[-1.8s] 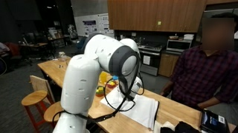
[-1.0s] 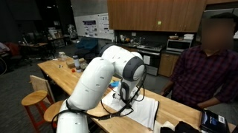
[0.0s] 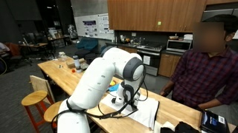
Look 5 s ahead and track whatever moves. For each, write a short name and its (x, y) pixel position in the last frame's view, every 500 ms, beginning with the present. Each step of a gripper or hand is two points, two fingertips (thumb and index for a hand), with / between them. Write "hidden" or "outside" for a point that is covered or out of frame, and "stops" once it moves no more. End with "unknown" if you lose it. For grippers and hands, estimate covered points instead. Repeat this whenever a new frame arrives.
gripper: (114, 102)/(121, 99) (121, 98)/(129, 95) (117, 105)/(125, 101) (121, 101)/(129, 97) (126, 100)/(134, 97) (128, 96)/(137, 96) (127, 95)/(135, 98) (129, 91)/(135, 97) (130, 88)/(134, 95) (128, 88)/(131, 95) (128, 88)/(131, 96)

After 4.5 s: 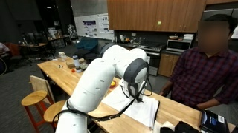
gripper: (128, 88)/(131, 95) (128, 88)/(131, 96) (128, 88)/(131, 96) (128, 88)/(131, 96) (127, 89)/(128, 97) (113, 95)/(114, 98) (110, 95)/(110, 99) (110, 93)/(110, 99) (109, 95)/(108, 96) (108, 91)/(108, 91) (94, 87)/(94, 88)

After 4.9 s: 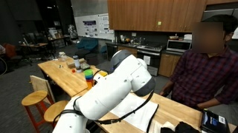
gripper: (95, 87)/(95, 87) (93, 86)/(94, 89) (92, 86)/(92, 90) (90, 84)/(90, 92) (95, 82)/(96, 90) (88, 89)/(90, 97) (83, 97)/(86, 105) stops

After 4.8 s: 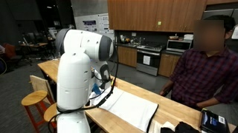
gripper: (83, 97)/(86, 105) (80, 104)/(85, 112) (72, 118)/(80, 125) (71, 120)/(80, 126) (76, 122)/(86, 125) (90, 127)/(100, 127) (90, 127)/(100, 127) (96, 132)/outside outside stops

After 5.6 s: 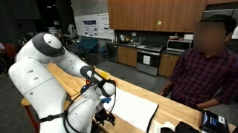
human hand on the right: (197, 105)/(198, 109) (197, 105)/(198, 109) (199, 104)/(199, 108) (201, 92)/(197, 96) (199, 71)/(192, 74) (215, 69)/(210, 73) (231, 66)/(227, 71) (230, 66)/(225, 70) (227, 67)/(221, 64) (212, 59)/(211, 54) (196, 58)/(199, 55)
gripper: (104, 124)/(113, 125) (106, 124)/(116, 123) (107, 123)/(117, 122) (109, 122)/(119, 116) (111, 122)/(120, 114) (111, 122)/(120, 113) (113, 117)/(118, 107) (115, 116)/(117, 105) (114, 116)/(115, 106) (112, 113)/(110, 104) (109, 112)/(106, 104)

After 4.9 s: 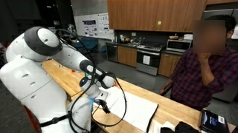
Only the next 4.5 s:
human hand on the right: (199, 52)/(203, 47) (191, 90)/(190, 95) (200, 104)/(202, 108) (198, 105)/(200, 109) (197, 105)/(198, 109) stops
gripper: (110, 112)/(106, 104) (98, 109)/(93, 103) (85, 116)/(77, 113) (83, 120)/(74, 118) (83, 119)/(74, 117) (87, 118)/(80, 115) (88, 118)/(80, 115) (91, 121)/(83, 120) (89, 118)/(80, 118) (89, 118)/(80, 119)

